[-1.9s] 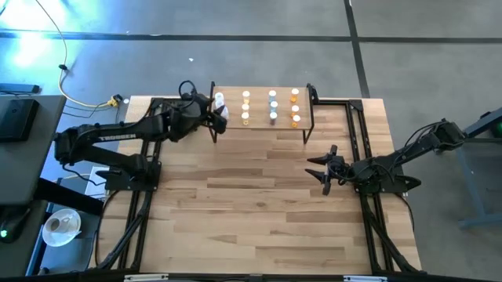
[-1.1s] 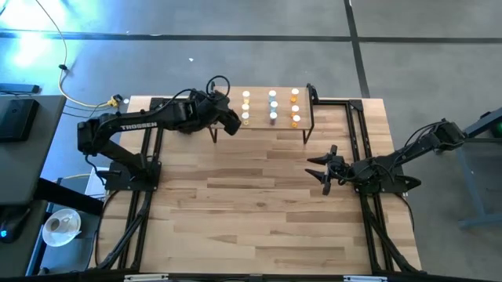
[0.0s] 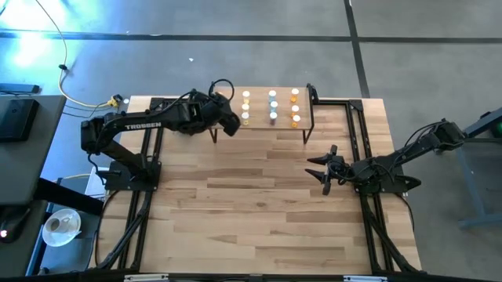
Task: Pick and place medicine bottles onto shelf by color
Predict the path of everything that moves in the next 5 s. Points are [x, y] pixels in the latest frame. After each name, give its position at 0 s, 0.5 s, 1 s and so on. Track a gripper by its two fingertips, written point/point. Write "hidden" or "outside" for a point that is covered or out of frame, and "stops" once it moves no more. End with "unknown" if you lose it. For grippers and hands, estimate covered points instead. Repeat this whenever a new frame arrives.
robot's left gripper: [222, 105]/[229, 111] [220, 108]/[228, 114] [208, 97]/[216, 103] [203, 99]/[211, 104] [200, 97]/[209, 101] [205, 98]/[213, 102] [209, 98]/[217, 103] [201, 91]/[210, 95] [200, 89]/[209, 93] [204, 90]/[213, 94] [206, 92]/[214, 95]

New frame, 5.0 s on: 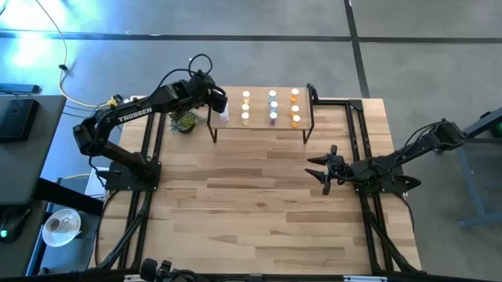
robot's left gripper: [206, 92]/[214, 95] [206, 91]/[215, 95] [208, 93]/[216, 97] [210, 92]/[218, 96] [208, 87]/[216, 92] [204, 115]/[209, 121] [198, 139]/[201, 146] [197, 148]/[199, 155] stops
robot's right gripper: [305, 169]/[307, 161] [305, 169]/[307, 161] [305, 169]/[307, 161] [305, 169]/[307, 161] [305, 167]/[307, 159] [307, 163]/[309, 153] [313, 159]/[313, 149] [316, 154]/[317, 145] [312, 159]/[313, 150] [310, 163]/[311, 154] [310, 163]/[311, 156]

